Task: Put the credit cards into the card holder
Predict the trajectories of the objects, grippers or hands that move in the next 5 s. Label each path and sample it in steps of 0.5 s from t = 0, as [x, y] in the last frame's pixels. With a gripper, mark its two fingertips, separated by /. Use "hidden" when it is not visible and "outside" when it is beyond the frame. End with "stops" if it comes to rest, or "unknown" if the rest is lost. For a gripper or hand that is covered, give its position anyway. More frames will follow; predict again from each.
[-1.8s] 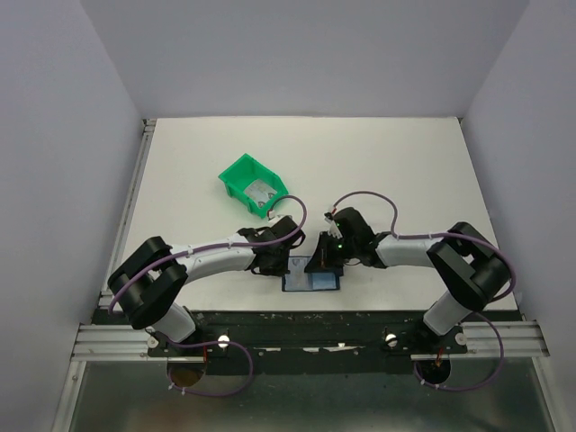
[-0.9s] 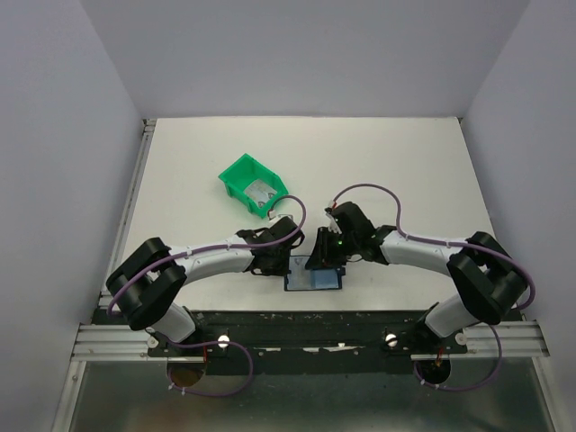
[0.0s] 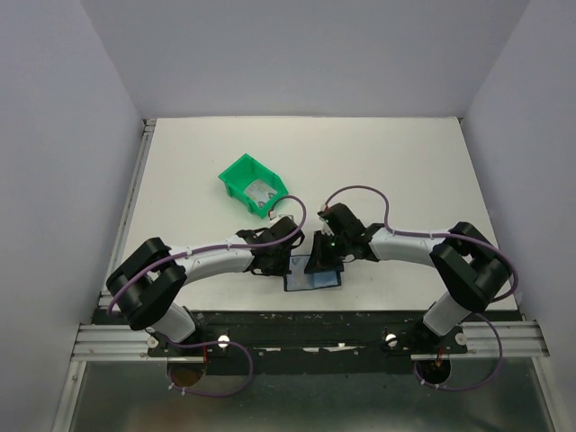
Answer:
green plastic bin: [253, 185] [253, 185] [253, 185] [254, 184] [260, 184] [274, 201] [284, 220] [286, 226] stops
silver credit card: [260, 192] [260, 192] [260, 192] [260, 191] [264, 192] [276, 210] [285, 229] [287, 236] stops
robot's left gripper: [285, 273]/[285, 273] [275, 262]/[276, 262] [228, 214]/[243, 203] [236, 203]/[245, 190] [244, 181]/[244, 181] [256, 202]/[256, 202] [265, 215]/[265, 215] [265, 221]/[265, 221] stops
robot's right gripper: [305, 271]/[306, 271] [314, 252]/[321, 252] [323, 248]/[336, 248] [333, 254]/[347, 254] [339, 255]/[353, 255] [334, 246]/[346, 244] [301, 222]/[309, 219] [281, 222]/[288, 220] [280, 226]/[289, 225] [280, 231]/[290, 229] [281, 232]/[293, 229]

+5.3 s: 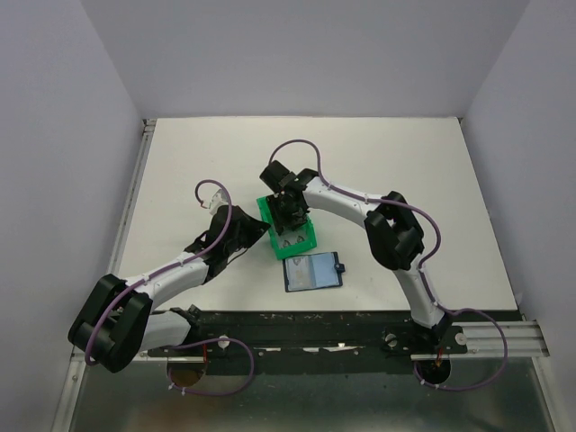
silver credit card: [290, 235] [289, 234] [289, 234] [288, 233] [287, 232] [287, 231] [288, 224] [292, 208] stops
robot's left gripper: [267, 224]/[267, 224] [267, 223]/[267, 223] [267, 223]/[267, 223] [267, 223]/[267, 223] [265, 222]/[265, 222] [264, 221]/[264, 221] [266, 220]/[266, 220] [266, 220]/[266, 220] [250, 223]/[253, 220] [249, 216]/[259, 210] [270, 207]/[278, 205]
robot's right gripper: [281, 232]/[293, 229] [278, 233]/[287, 231] [280, 234]/[287, 232] [279, 233]/[286, 232] [277, 231]/[283, 230] [272, 229]/[276, 229] [272, 237]/[275, 237] [287, 223]/[287, 223] [298, 215]/[298, 215] stops

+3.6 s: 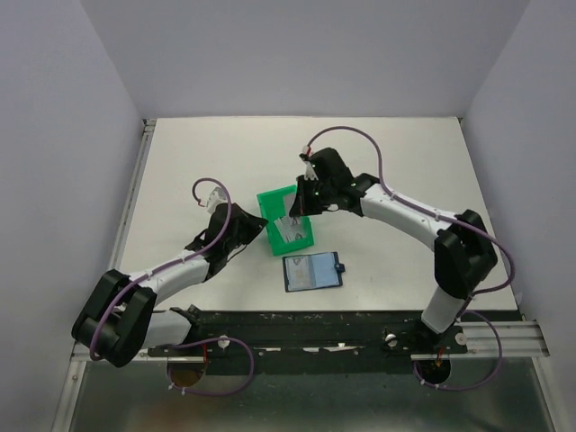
robot's left gripper: [264, 220]/[264, 220] [246, 226]/[253, 221] [256, 214]/[265, 208] [272, 207]/[280, 205] [284, 209]/[291, 208] [286, 208]/[293, 207] [286, 207]/[293, 205] [284, 208]/[291, 205] [287, 208]/[295, 205] [294, 211]/[298, 209] [294, 209]/[297, 208]

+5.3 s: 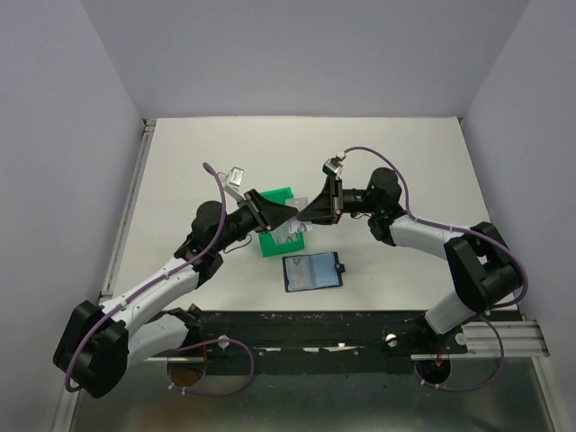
silver credit card: [298, 214] [302, 218] [306, 222] [310, 226] [314, 230] [318, 234] [322, 238] [326, 243] [330, 247] [334, 251] [338, 255]
robot's left gripper: [293, 208]/[296, 207] [292, 210]/[296, 209] [292, 211]/[296, 210] [292, 210]/[295, 210] [291, 211]/[294, 211] [290, 213]/[293, 213] [289, 214]/[293, 213] [285, 215]/[288, 215] [278, 221]/[283, 220] [284, 221]/[289, 220] [288, 220]/[292, 221]
robot's right gripper: [298, 218]/[297, 220] [298, 218]/[297, 220] [298, 218]/[297, 220] [298, 218]/[297, 220] [298, 217]/[297, 219] [298, 219]/[298, 221] [300, 224]/[300, 224] [313, 233]/[313, 233] [330, 246]/[330, 246] [332, 259]/[332, 259] [337, 264]/[337, 264]

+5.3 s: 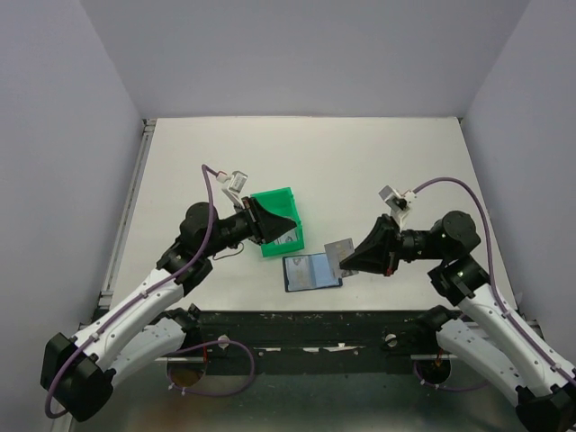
silver credit card: [341, 257] [341, 259] [342, 261] [342, 262] [342, 264] [343, 265] [343, 267] [343, 269] [344, 270] stops
robot's left gripper: [292, 221]/[296, 222] [294, 220]/[298, 221] [293, 221]/[297, 222] [289, 220]/[294, 220] [282, 234]/[284, 234] [299, 260]/[299, 260] [293, 258]/[293, 258] [278, 255]/[278, 255] [304, 260]/[304, 260] [314, 270]/[314, 270] [314, 272]/[314, 272]
robot's right gripper: [341, 262]/[341, 262] [354, 239]/[354, 239] [355, 239]/[355, 239] [349, 235]/[349, 235] [348, 239]/[348, 239] [346, 267]/[346, 267] [339, 268]/[339, 268] [348, 269]/[348, 269] [345, 275]/[345, 275] [344, 275]/[344, 275] [344, 279]/[344, 279]

